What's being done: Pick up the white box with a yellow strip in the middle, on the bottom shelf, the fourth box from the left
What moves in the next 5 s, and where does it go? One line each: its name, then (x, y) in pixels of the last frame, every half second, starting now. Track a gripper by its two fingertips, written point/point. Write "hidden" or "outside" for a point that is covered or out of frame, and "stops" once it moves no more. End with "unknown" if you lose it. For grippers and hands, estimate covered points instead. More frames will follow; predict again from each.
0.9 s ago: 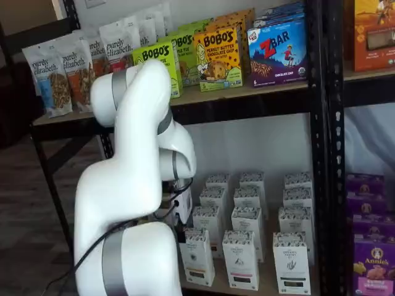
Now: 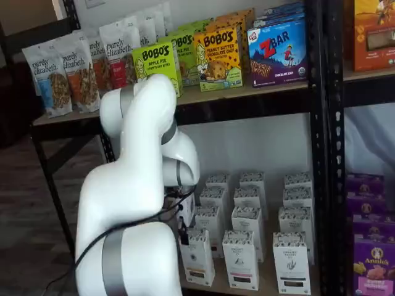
gripper: (185, 237)/(191, 220) (189, 237)/(195, 219) (194, 239)/(199, 222) (196, 243)/(201, 226) (196, 245)/(201, 228) (196, 246)/(201, 230) (196, 246)/(201, 232) (197, 244)/(200, 233) (196, 245)/(200, 234) (195, 245)/(198, 235) (192, 246)/(195, 236)

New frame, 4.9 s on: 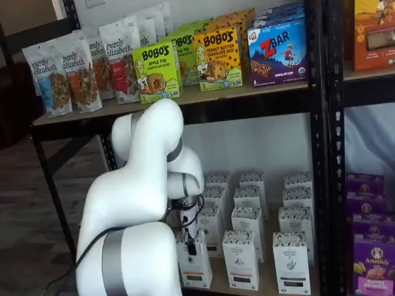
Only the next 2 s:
white box with yellow strip: (194, 259) (191, 260) (187, 262) (183, 263) (180, 264)
gripper: (192, 246)/(196, 236) (189, 246)/(193, 236) (185, 247)/(189, 237) (181, 247)/(185, 237) (175, 244)/(180, 234)

